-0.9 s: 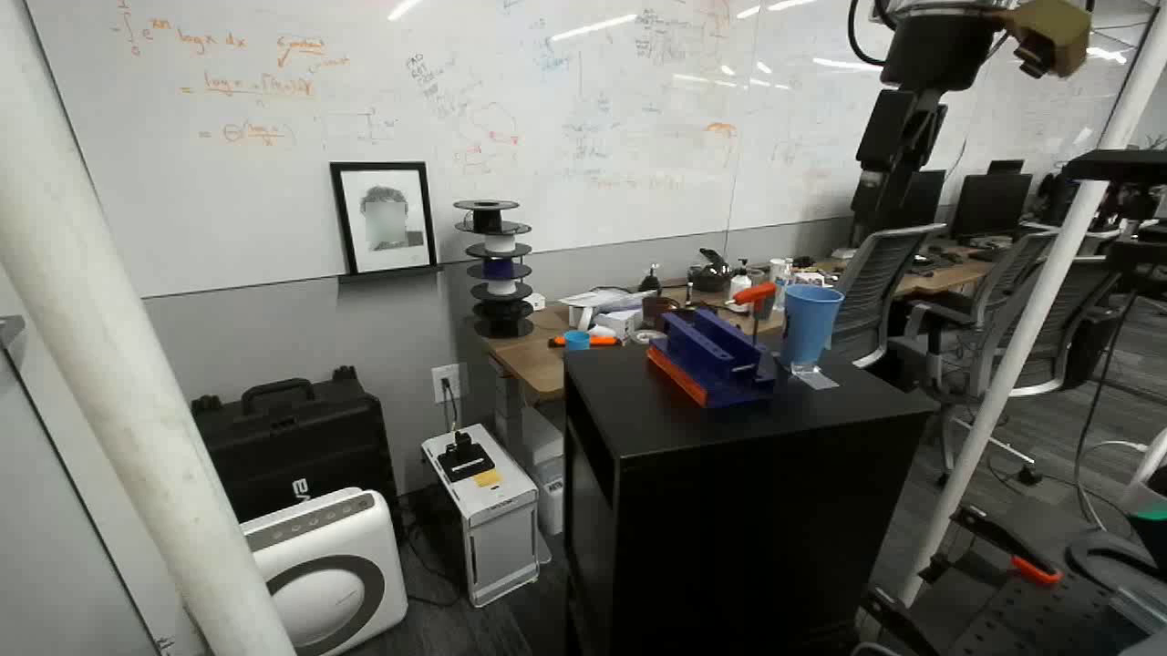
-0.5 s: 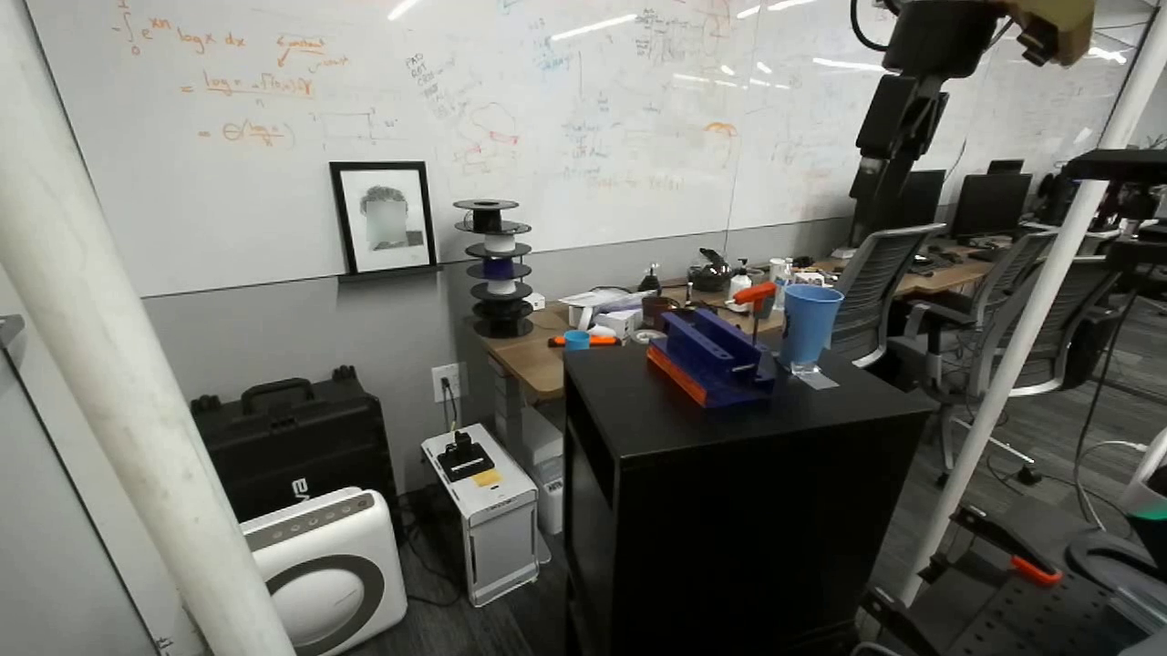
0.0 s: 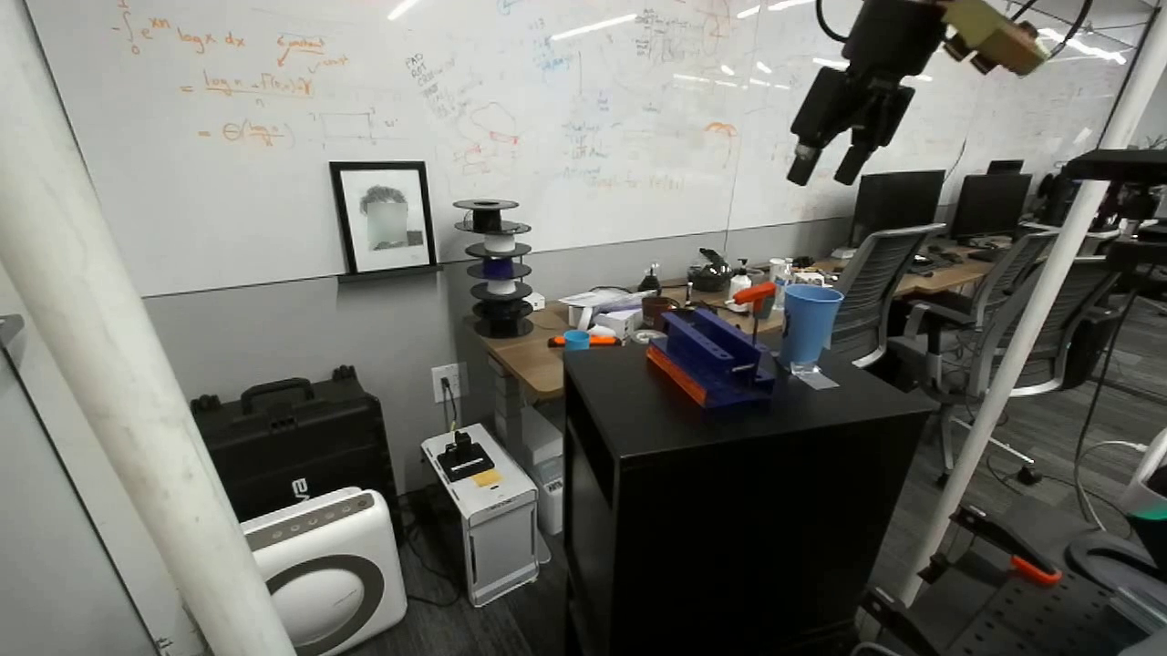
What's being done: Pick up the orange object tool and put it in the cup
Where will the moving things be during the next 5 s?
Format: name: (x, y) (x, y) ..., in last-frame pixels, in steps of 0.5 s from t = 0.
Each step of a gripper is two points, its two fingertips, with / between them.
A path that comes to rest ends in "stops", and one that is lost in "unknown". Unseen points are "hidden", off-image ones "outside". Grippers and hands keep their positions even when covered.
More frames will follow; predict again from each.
orange T-handle hex key: (755, 310) (755, 310) (755, 310) (755, 310) (757, 311) (761, 313) (769, 313) (769, 305) (752, 283) (738, 248) (770, 222)
blue and orange tool holder: (711, 359) (711, 359) (711, 359) (711, 359) (712, 359) (713, 359) (718, 360) (717, 360) (701, 358) (682, 355) (682, 355)
gripper: (843, 185)/(800, 187) (736, 235)/(679, 232) (746, 253)/(685, 250) (762, 274)/(699, 271) (788, 290)/(725, 286) (797, 291)/(745, 289) (782, 294)/(766, 294) (780, 291)/(766, 291) (755, 266)/(742, 266) (744, 230)/(730, 228) (783, 196)/(769, 195)

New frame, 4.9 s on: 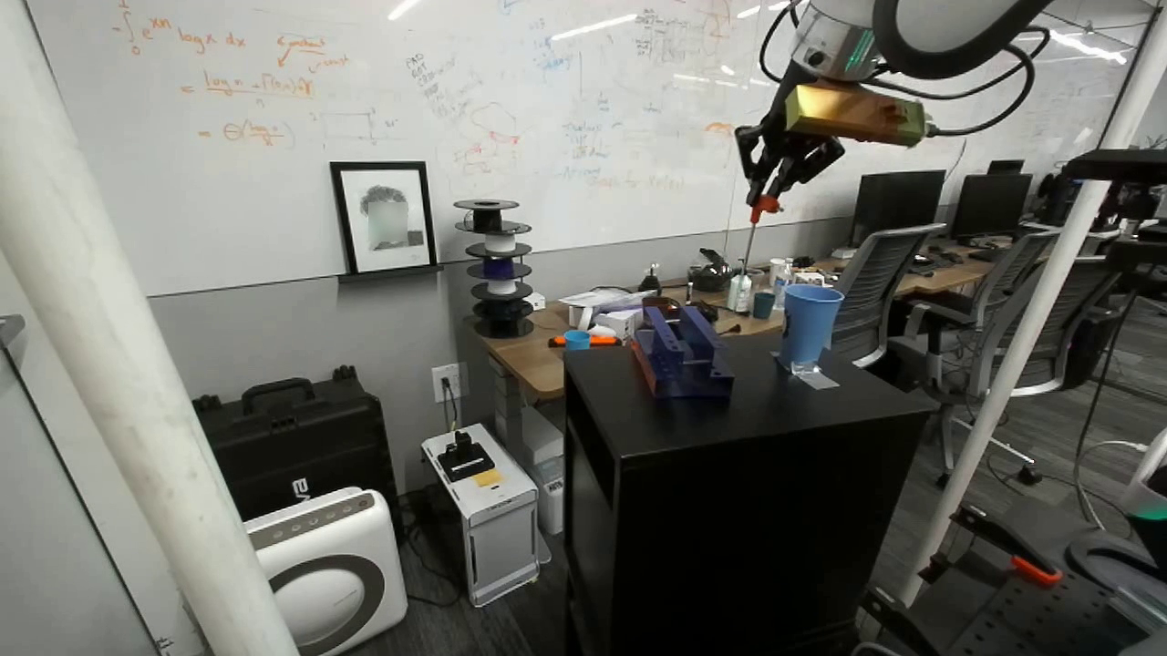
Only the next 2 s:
orange T-handle hex key: (759, 224) (802, 214) (836, 213) (806, 262) (793, 301)
gripper: (764, 206)/(750, 205) (833, 175)/(819, 174) (844, 193)/(830, 194) (814, 246)/(796, 246) (799, 212)/(754, 204)

